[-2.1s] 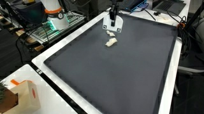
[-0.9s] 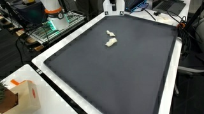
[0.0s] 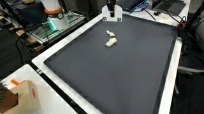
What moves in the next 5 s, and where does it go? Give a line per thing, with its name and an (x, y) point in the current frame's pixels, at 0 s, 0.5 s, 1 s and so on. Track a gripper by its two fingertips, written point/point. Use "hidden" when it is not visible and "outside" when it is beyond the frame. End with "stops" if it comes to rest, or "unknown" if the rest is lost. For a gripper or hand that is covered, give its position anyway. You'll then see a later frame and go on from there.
white dough scraper: (112, 14) (111, 25) (112, 32) (114, 35) (117, 36) (116, 37) (113, 37) (110, 36) (108, 36) (115, 37) (117, 37)
large dough piece: (111, 42) (111, 42) (111, 42) (111, 42) (112, 43) (111, 43) (110, 43) (108, 43) (107, 43) (111, 43) (112, 43)
gripper: (112, 17)/(113, 17) (111, 28)/(111, 27) (112, 35)/(112, 34) (114, 37)/(114, 37) (117, 39)/(117, 38) (116, 39)/(116, 39) (110, 39)/(110, 39) (106, 38)/(106, 38) (109, 38)/(109, 38) (115, 40)/(115, 39) (120, 40)/(120, 40)

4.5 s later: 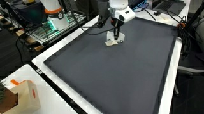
white dough scraper: (116, 37) (117, 37) (114, 37) (107, 36) (105, 36) (105, 36) (106, 37) (109, 32) (109, 20) (108, 8) (110, 5)
gripper: (116, 40)/(116, 39) (120, 40)/(120, 40) (115, 40)/(115, 39) (107, 39)/(107, 38) (105, 39)/(105, 38) (106, 39)/(106, 38) (107, 40)/(107, 39) (109, 35)/(109, 35) (110, 23)/(110, 23) (108, 11)/(109, 11) (108, 9)/(108, 9)

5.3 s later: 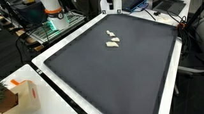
white dough scraper: (111, 5) (117, 8) (119, 13) (118, 19) (117, 23) (116, 25) (116, 25) (115, 25) (112, 24) (107, 21) (102, 16)
gripper: (112, 10)/(112, 9) (119, 11)/(119, 11) (119, 16)/(119, 15) (118, 22)/(118, 21) (116, 25)/(116, 25) (115, 26)/(115, 26) (115, 26)/(115, 25) (114, 26)/(115, 25) (110, 25)/(111, 25) (106, 23)/(106, 23) (101, 18)/(102, 18)

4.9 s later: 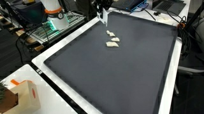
white dough scraper: (102, 16) (102, 15) (102, 17) (101, 23) (99, 26) (98, 27) (98, 28) (100, 28) (104, 28) (106, 27) (110, 27)
gripper: (102, 18)/(102, 18) (101, 16)/(102, 16) (101, 18)/(102, 18) (100, 25)/(101, 25) (97, 27)/(98, 28) (96, 28)/(96, 28) (96, 28)/(96, 29) (99, 29)/(99, 29) (102, 29)/(103, 29) (105, 28)/(105, 28) (110, 28)/(110, 29)

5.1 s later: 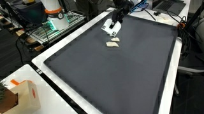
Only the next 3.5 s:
white dough scraper: (112, 27) (117, 27) (118, 25) (118, 24) (119, 22) (116, 19) (116, 16) (115, 14)
gripper: (111, 29)/(111, 29) (117, 28)/(117, 29) (120, 27)/(120, 27) (121, 26)/(121, 26) (119, 24)/(119, 24) (117, 22)/(117, 22) (116, 19)/(116, 19) (116, 17)/(116, 17)

